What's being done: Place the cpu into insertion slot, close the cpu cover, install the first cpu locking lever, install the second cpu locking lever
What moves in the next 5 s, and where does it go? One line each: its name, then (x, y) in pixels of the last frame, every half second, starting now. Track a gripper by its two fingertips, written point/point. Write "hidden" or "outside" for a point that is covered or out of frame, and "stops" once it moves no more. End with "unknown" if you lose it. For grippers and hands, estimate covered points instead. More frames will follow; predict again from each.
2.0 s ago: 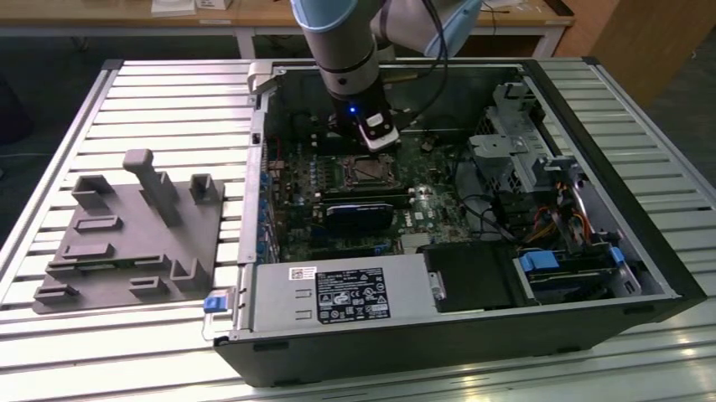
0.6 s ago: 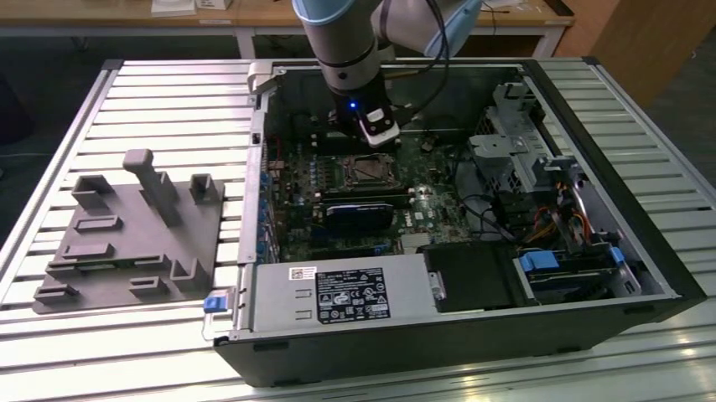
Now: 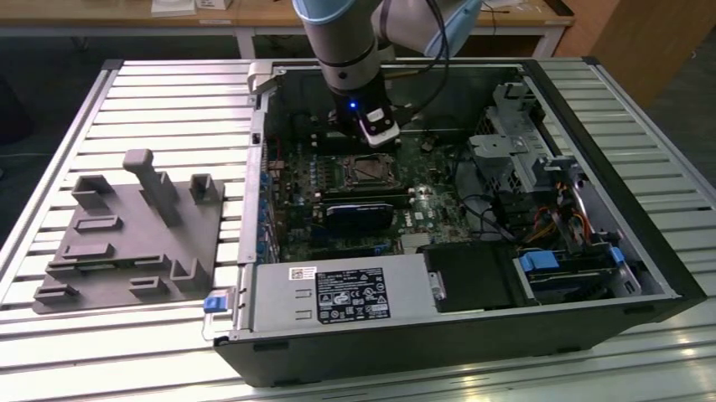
gripper: (375, 152)/(375, 152) (374, 157)/(374, 157) (373, 163)/(373, 163) (369, 168)/(369, 168) (368, 170)/(367, 170) (368, 170)/(367, 170) (368, 166)/(368, 166) stops

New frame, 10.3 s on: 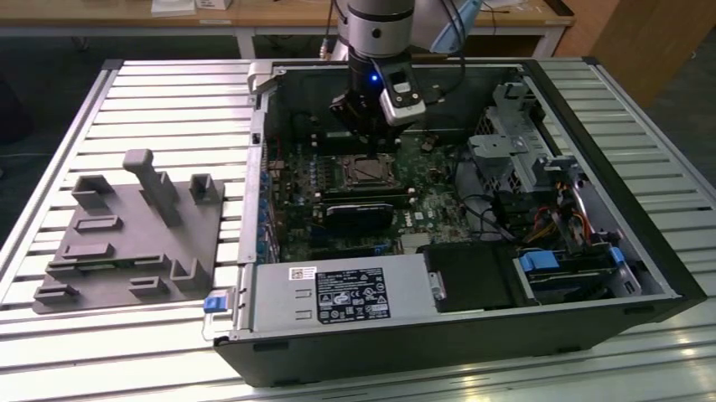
gripper: (373, 159)/(372, 159) (373, 160)/(373, 160) (374, 163)/(373, 163) (374, 168)/(374, 168) (375, 173)/(375, 173) (376, 177)/(376, 177) (373, 178)/(373, 178) (370, 179)/(370, 179) (368, 181)/(368, 181) stops

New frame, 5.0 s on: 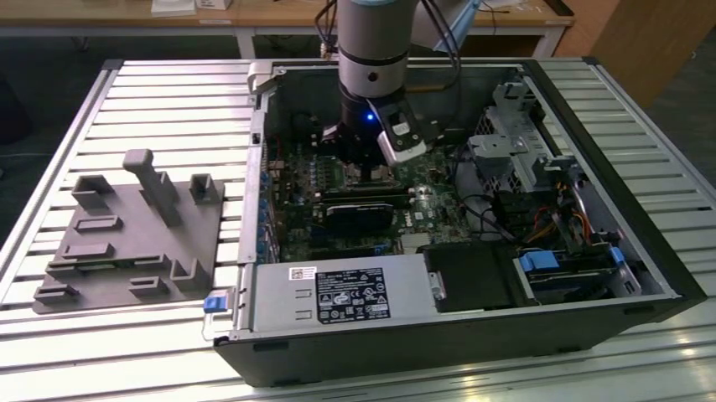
gripper: (366, 184)/(366, 184) (364, 184)/(364, 184) (364, 185)/(363, 185) (363, 187)/(363, 187) (361, 188)/(361, 188) (357, 189)/(357, 189) (355, 189)/(355, 189) (354, 189)/(354, 189) (352, 190)/(352, 190) (352, 194)/(351, 194) (347, 194)/(347, 194)

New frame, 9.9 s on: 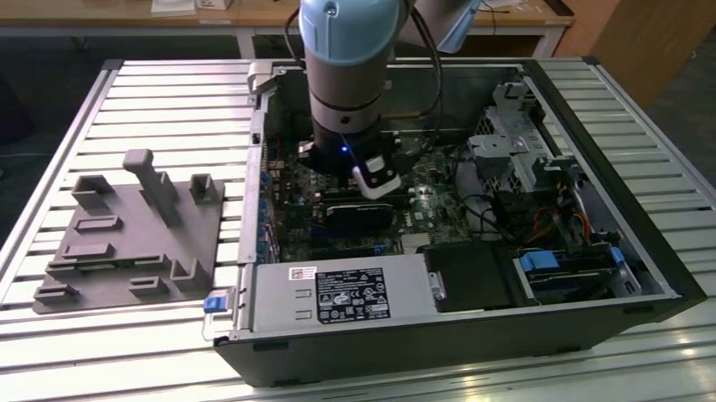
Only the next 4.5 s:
gripper: (345, 188)/(345, 188) (350, 188)/(349, 188) (359, 187)/(358, 187) (366, 187)/(366, 187) (369, 187)/(369, 187) (369, 183)/(369, 183) (369, 178)/(368, 178) (370, 174)/(370, 174) stops

